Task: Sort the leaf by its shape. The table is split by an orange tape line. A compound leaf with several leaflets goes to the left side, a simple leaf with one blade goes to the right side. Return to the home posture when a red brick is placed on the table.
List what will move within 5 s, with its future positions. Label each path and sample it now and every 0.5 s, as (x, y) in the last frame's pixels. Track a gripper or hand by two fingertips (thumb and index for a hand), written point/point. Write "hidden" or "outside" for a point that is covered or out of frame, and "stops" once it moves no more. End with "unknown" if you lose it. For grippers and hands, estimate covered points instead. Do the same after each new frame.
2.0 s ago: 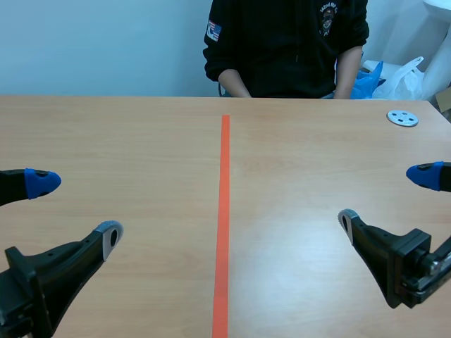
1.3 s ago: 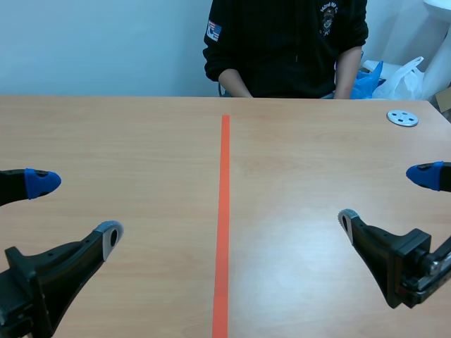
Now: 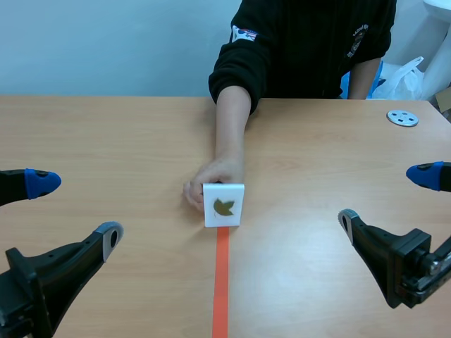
small white card with three-part green leaf: (223, 205) (225, 207) (225, 208) (225, 208) (225, 208) (225, 208) (225, 208) (223, 203) (219, 190) (214, 177) (162, 172)
hand on the left: (230, 201)/(210, 207) (258, 129)/(216, 137) (243, 99)/(227, 105) (242, 96)/(234, 101) stops
robot's left gripper: (53, 182)/(109, 222) (53, 182)/(109, 222) (68, 164)/(123, 203) (114, 196)/(156, 231) (167, 194)/(204, 226) (199, 185)/(232, 220) (220, 184)/(254, 220) (211, 183)/(241, 213) (221, 192)/(226, 197) (222, 180)/(222, 181) (128, 115)/(128, 115)
robot's right gripper: (346, 219)/(408, 179) (346, 219)/(408, 179) (346, 219)/(408, 179) (346, 218)/(408, 179) (346, 218)/(408, 179) (346, 218)/(408, 179) (346, 218)/(408, 179) (346, 218)/(408, 179) (346, 218)/(408, 179) (345, 217)/(408, 180) (344, 206)/(408, 169)

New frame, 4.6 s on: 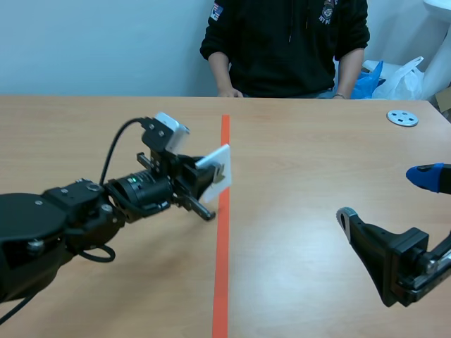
small white card with three-part green leaf: (214, 174) (149, 171) (85, 168) (73, 169) (74, 171) (74, 172) hidden (74, 172) (74, 172) (74, 172) hidden
narrow white card with slender leaf: hidden hidden hidden hidden (350, 88) (303, 94) (292, 96) (270, 69) (244, 102) (223, 186) (218, 203)
hand on the left: (242, 96)/(235, 101) (245, 97)/(237, 103) (248, 98)/(239, 105) (258, 96)/(254, 102) (270, 93)/(272, 99) (282, 94)/(288, 99) (271, 97)/(274, 103) (263, 80)/(267, 87) (261, 109)/(242, 115) (263, 177)/(204, 179) outside
hand on the right: outside outside outside outside (352, 71)/(353, 79) (305, 75)/(305, 84) (290, 77)/(291, 85) outside outside outside outside
robot's left gripper: (212, 163)/(213, 163) (115, 119)/(116, 119) (66, 154)/(67, 154) (63, 159)/(68, 159) (32, 143)/(68, 138) (99, 116)/(149, 130) (144, 168)/(200, 204) (131, 171)/(189, 202) (131, 172)/(189, 203) (131, 172)/(189, 203) (140, 176)/(187, 211)
robot's right gripper: (345, 217)/(408, 180) (344, 206)/(408, 169) (344, 206)/(408, 170) (344, 206)/(408, 170) (344, 208)/(407, 171) (344, 208)/(407, 171) (343, 209)/(405, 173) (343, 209)/(405, 173) (343, 215)/(405, 179) stops

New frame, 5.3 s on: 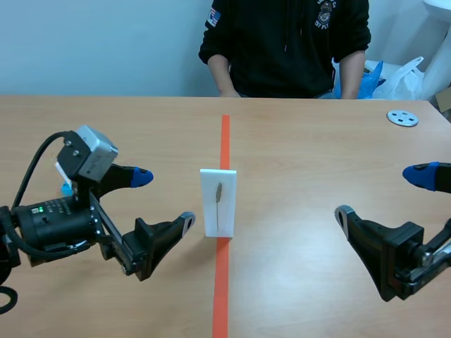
narrow white card with slender leaf: (218, 203) (218, 203) (218, 203) (218, 203) (214, 203) (172, 192) (130, 180) (88, 169) (71, 173) (55, 176) (48, 178)
hand on the right: outside outside outside (353, 98)/(359, 103) (343, 82)/(347, 86) (341, 82)/(343, 87) (339, 81)/(338, 87) (337, 81)/(334, 88) outside outside outside
robot's left gripper: (148, 178)/(186, 211) (204, 184)/(236, 221) (214, 193)/(244, 232) (220, 195)/(239, 220) (221, 198)/(224, 201) (216, 186)/(217, 187) (175, 152)/(175, 153) (96, 161)/(96, 161) (61, 180)/(62, 180) (56, 168)/(57, 168) (48, 168)/(49, 168)

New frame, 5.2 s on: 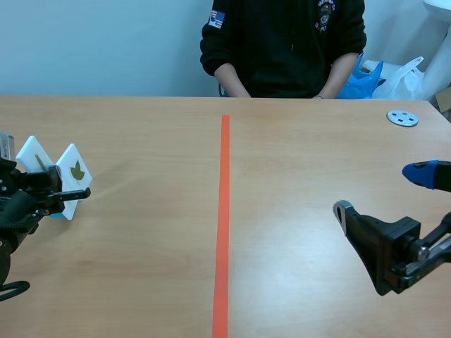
narrow white card with slender leaf: (49, 178) (56, 182) (57, 183) stops
large white card with branching grey leaf: hidden hidden hidden hidden (294, 7) (263, 53) (216, 174) (220, 194) stops
hand on the left: outside outside outside outside (283, 11)/(288, 17) (262, 69)/(258, 75) (230, 189)/(197, 195) (257, 199)/(189, 202) outside outside outside
robot's left gripper: (47, 169)/(49, 168) (43, 171)/(54, 169) (20, 164)/(58, 159) (13, 80)/(77, 82) (92, 146)/(147, 172) (106, 167)/(157, 199) stops
robot's right gripper: (341, 210)/(404, 177) (341, 210)/(404, 177) (341, 210)/(404, 177) (341, 210)/(404, 177) (341, 210)/(404, 177) (341, 210)/(404, 177) (341, 209)/(403, 175) (341, 212)/(403, 178) (339, 200)/(399, 164) (294, 211)/(341, 178) (238, 212)/(279, 179)

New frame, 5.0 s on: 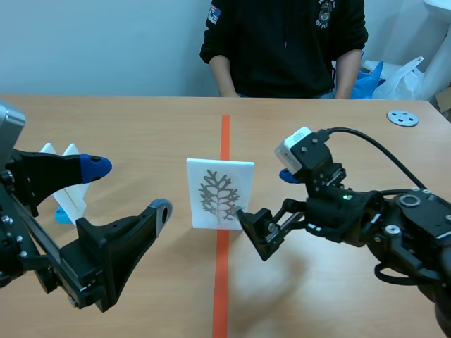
large white card with branching grey leaf: (220, 194) (220, 194) (218, 194) (209, 197) (239, 148) (340, 121) (393, 128) (402, 156) (399, 163) stops
hand on the left: outside outside outside outside outside (239, 97)/(232, 104) (240, 97)/(233, 103) (241, 96)/(234, 102) (246, 97)/(238, 101) (255, 98)/(247, 104) (266, 95)/(260, 99)
hand on the right: outside outside outside outside outside (359, 97)/(364, 102) (364, 99)/(372, 102) (371, 101)/(385, 101) outside (387, 96)/(392, 98) (294, 90)/(296, 95)
robot's left gripper: (106, 167)/(158, 199) (106, 167)/(158, 198) (106, 167)/(158, 199) (106, 167)/(158, 199) (105, 167)/(158, 198) (105, 167)/(158, 198) (105, 167)/(158, 199) (105, 168)/(158, 202) (105, 170)/(158, 204) (103, 169)/(160, 206) (97, 167)/(154, 206)
robot's right gripper: (238, 212)/(279, 179) (199, 231)/(238, 194) (205, 221)/(224, 204) (211, 217)/(213, 214) (224, 174)/(227, 172) (339, 136)/(342, 135) (393, 168)/(397, 168) (389, 171)/(395, 171) (373, 169)/(406, 169) (382, 128)/(437, 124) (383, 136)/(438, 118)

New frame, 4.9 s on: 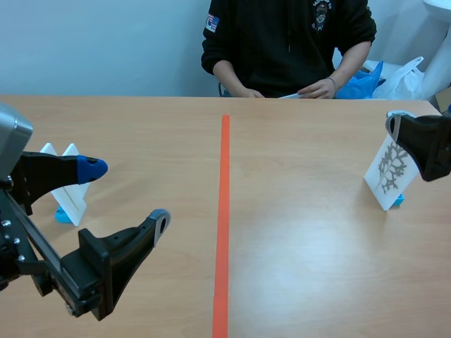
white card with fern leaf: (291, 96) (281, 89) (272, 45) (260, 45) (243, 111) (227, 178) (217, 218) (217, 218) (217, 218) (216, 219) (214, 221)
hand on the left: (264, 96)/(256, 100) (273, 91)/(273, 96) (266, 51)/(268, 56) (261, 49)/(256, 54) (257, 106)/(233, 110) (253, 163)/(209, 166) (249, 183)/(201, 187) (247, 150)/(214, 154) (245, 116)/(227, 121) (243, 96)/(235, 101) (243, 96)/(235, 101)
hand on the right: (298, 92)/(300, 97) (279, 80)/(282, 86) outside outside outside outside outside outside outside outside outside
robot's left gripper: (102, 169)/(158, 208) (87, 166)/(145, 196) stops
robot's right gripper: (395, 123)/(450, 110) (347, 173)/(404, 147) (350, 178)/(408, 152) (350, 178)/(408, 152) (350, 178)/(409, 152) (350, 178)/(409, 152) (321, 198)/(376, 165) (278, 213)/(322, 177) (213, 236)/(250, 198) (199, 256)/(226, 221) (206, 244)/(218, 229)

